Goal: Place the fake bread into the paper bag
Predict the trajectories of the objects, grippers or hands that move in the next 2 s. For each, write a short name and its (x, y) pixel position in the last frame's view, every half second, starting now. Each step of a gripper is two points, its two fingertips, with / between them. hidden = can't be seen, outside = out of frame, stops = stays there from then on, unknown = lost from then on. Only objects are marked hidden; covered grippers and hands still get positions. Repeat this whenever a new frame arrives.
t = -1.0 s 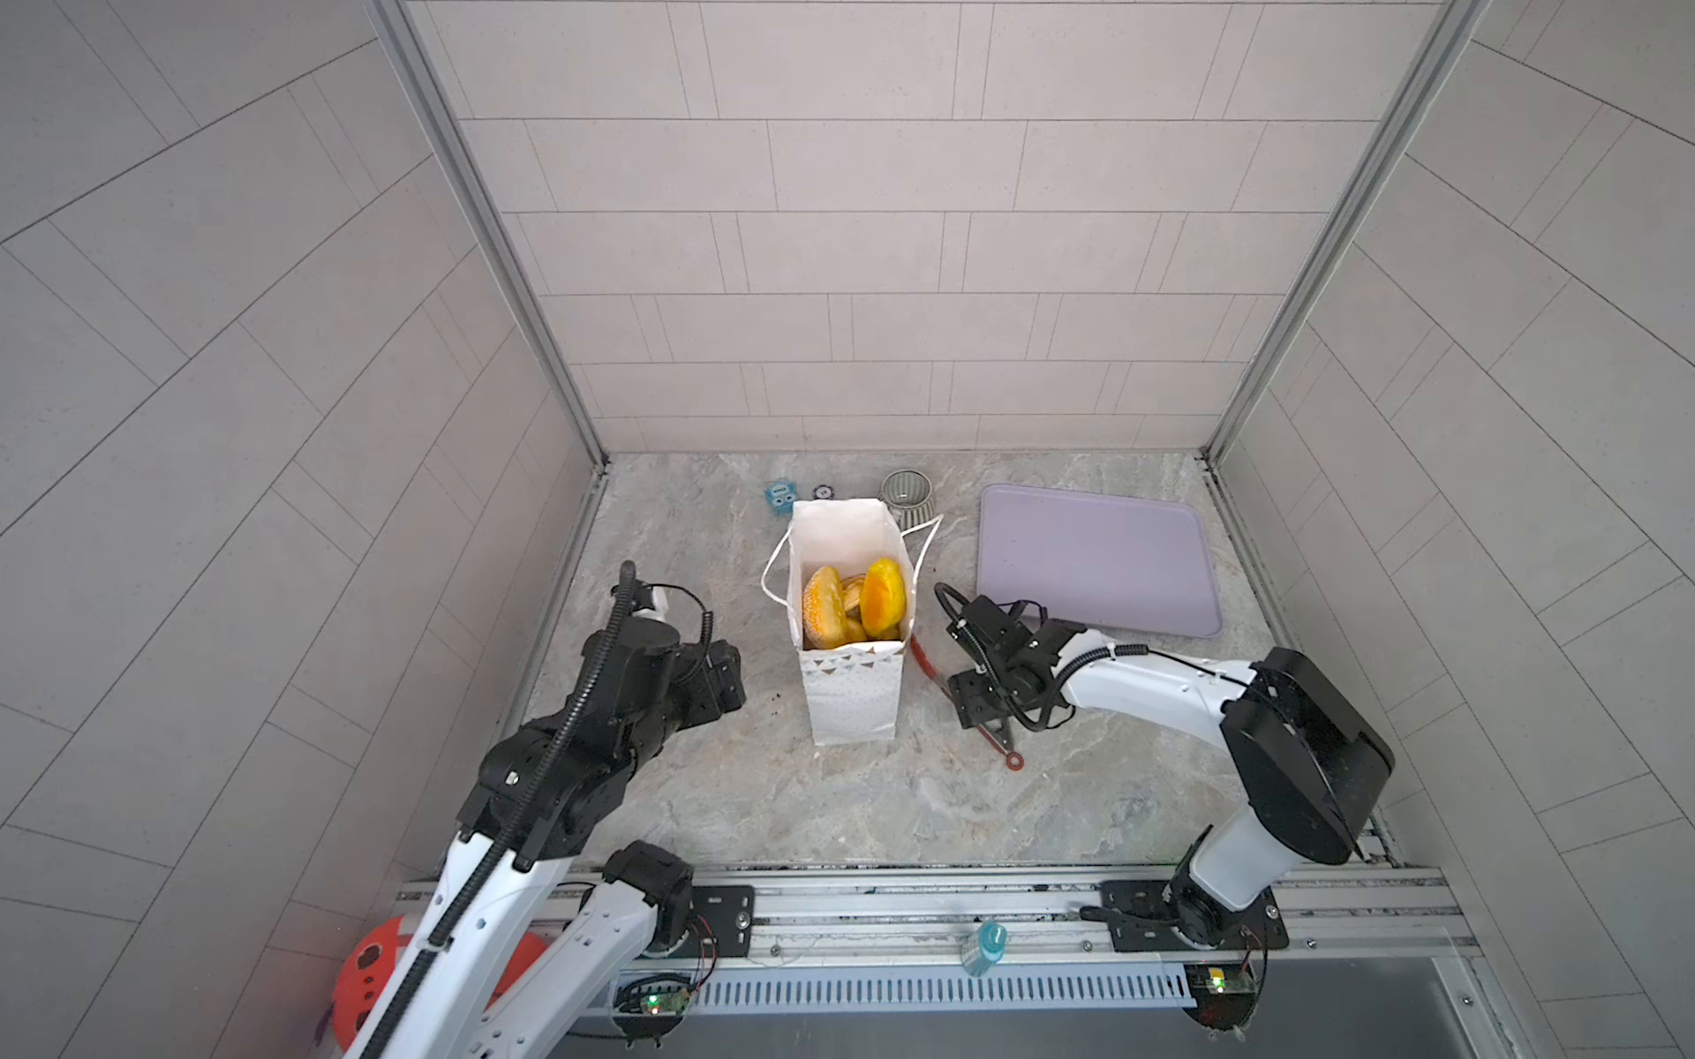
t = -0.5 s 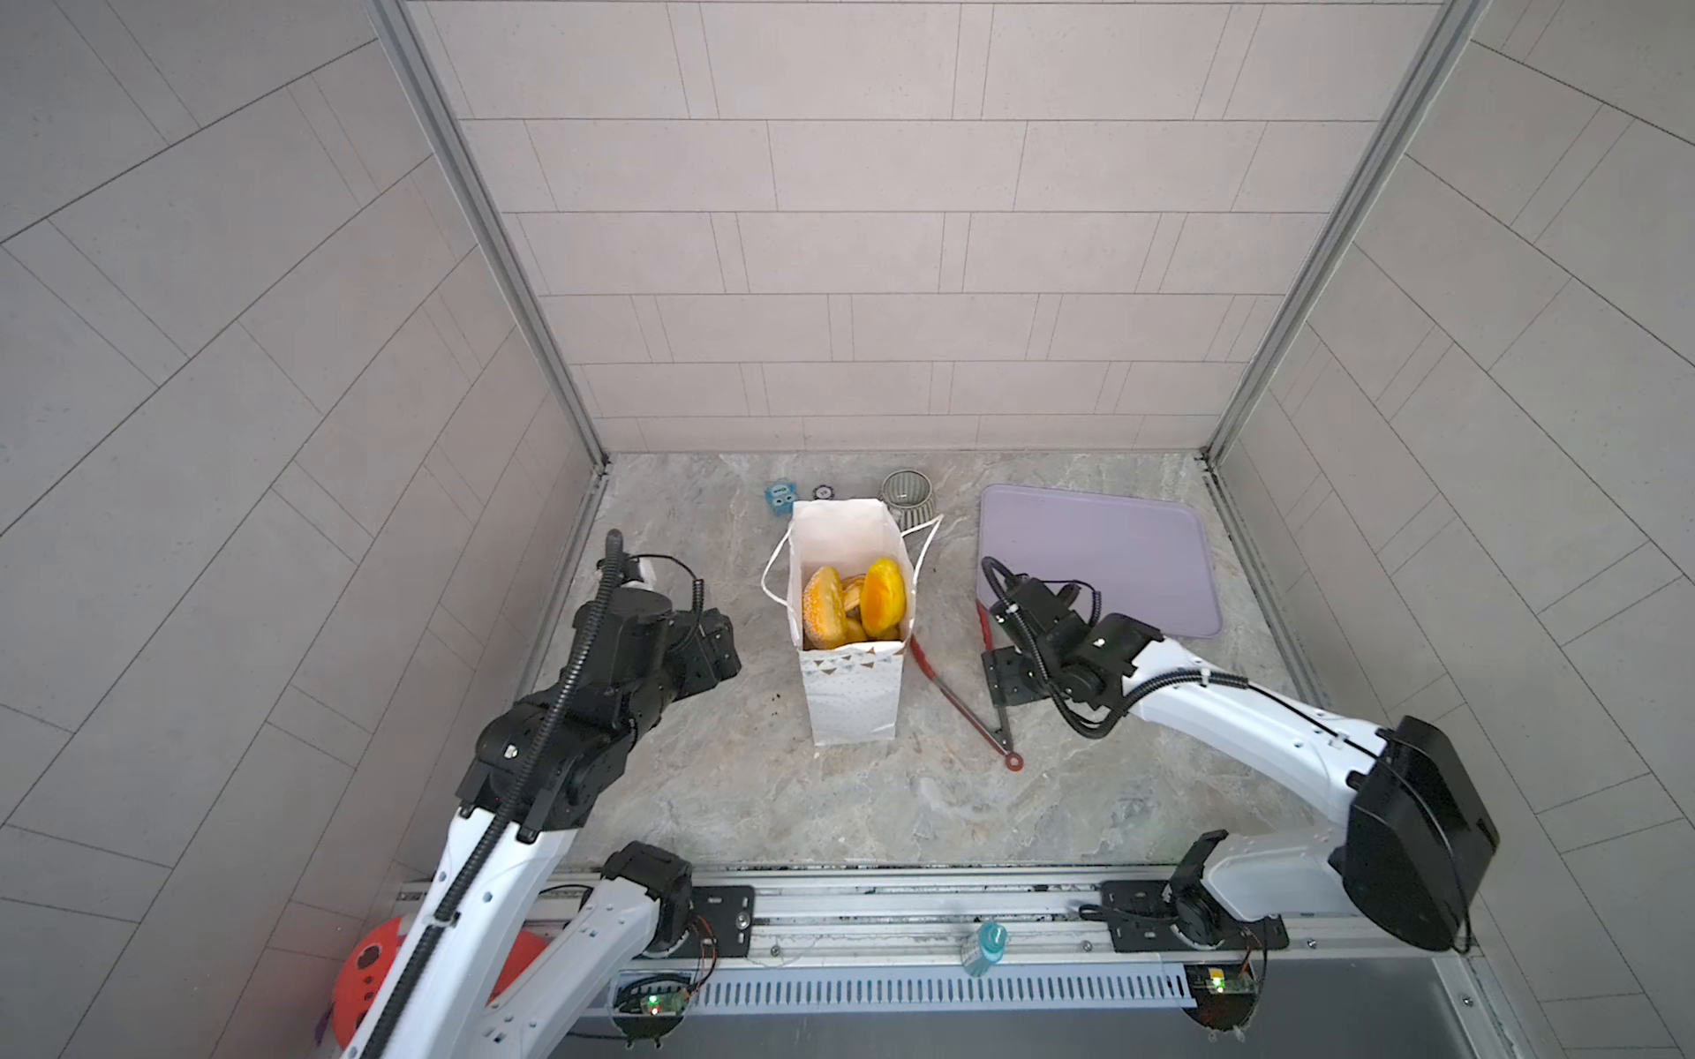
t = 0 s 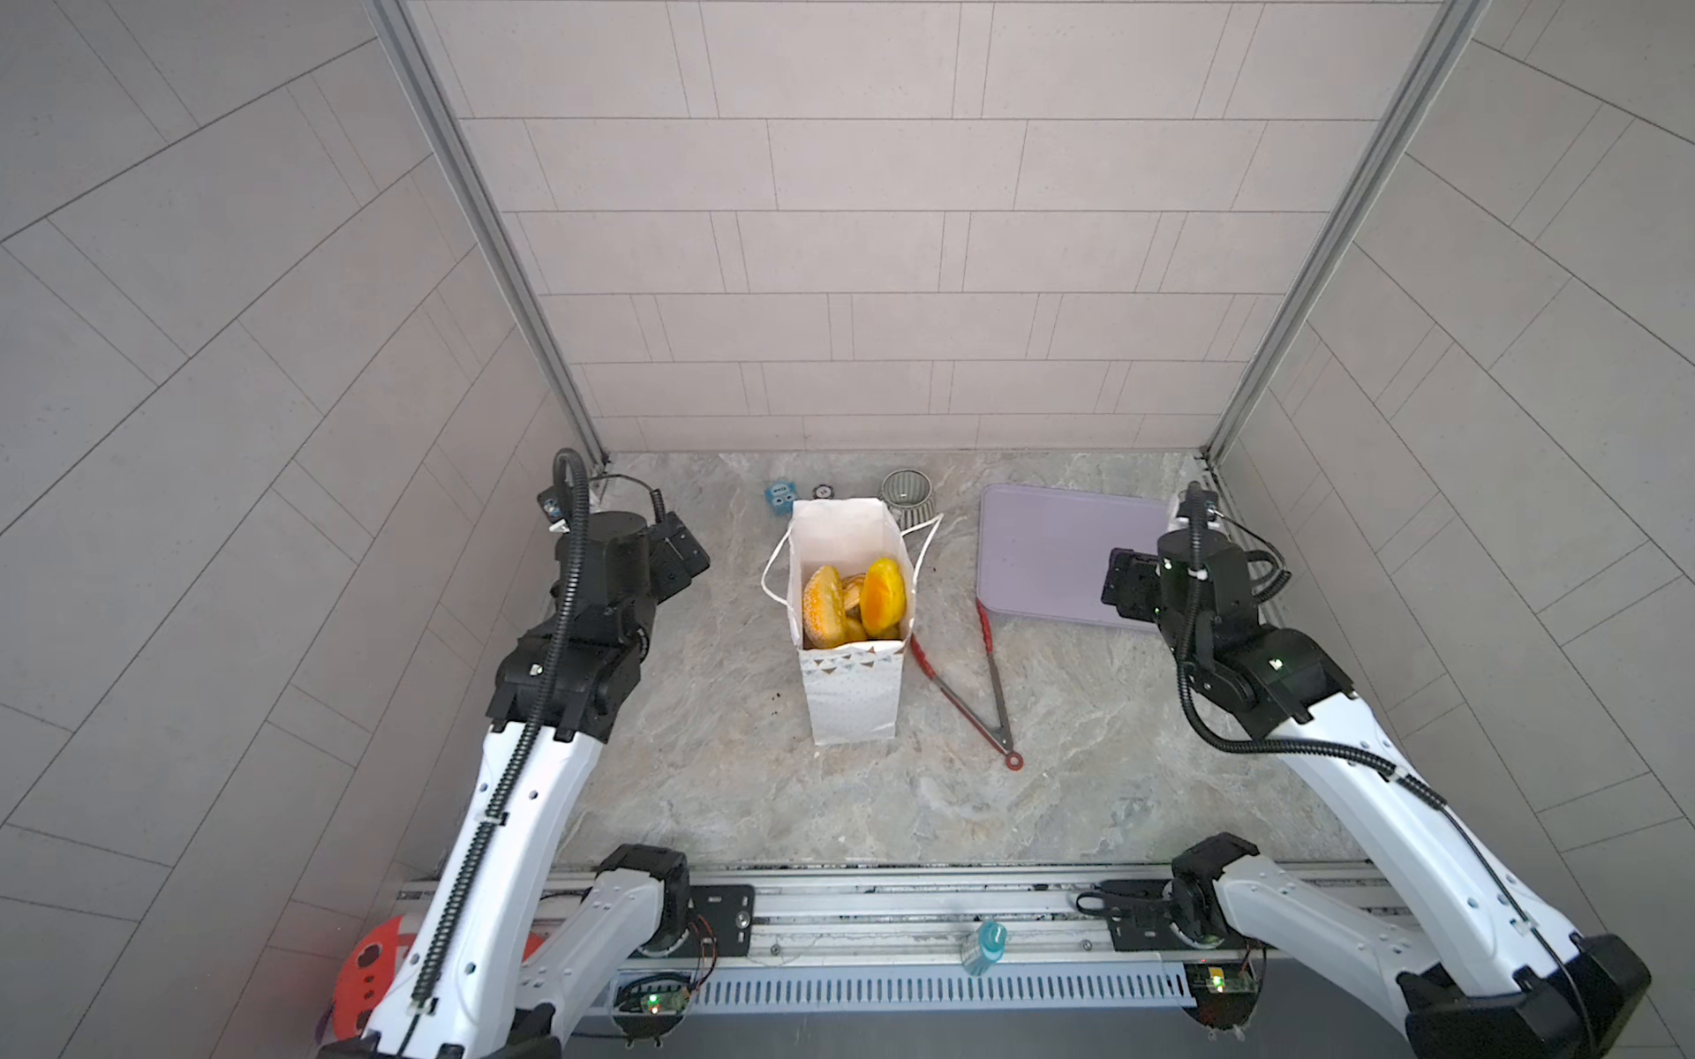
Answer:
left gripper: (551, 492)/(561, 487) (547, 532)/(560, 527) (608, 584)/(622, 581) (630, 576)/(644, 573) (652, 568)/(666, 565)
right gripper: (1189, 487)/(1202, 487) (1190, 508)/(1204, 511) (1142, 561)/(1158, 564) stops

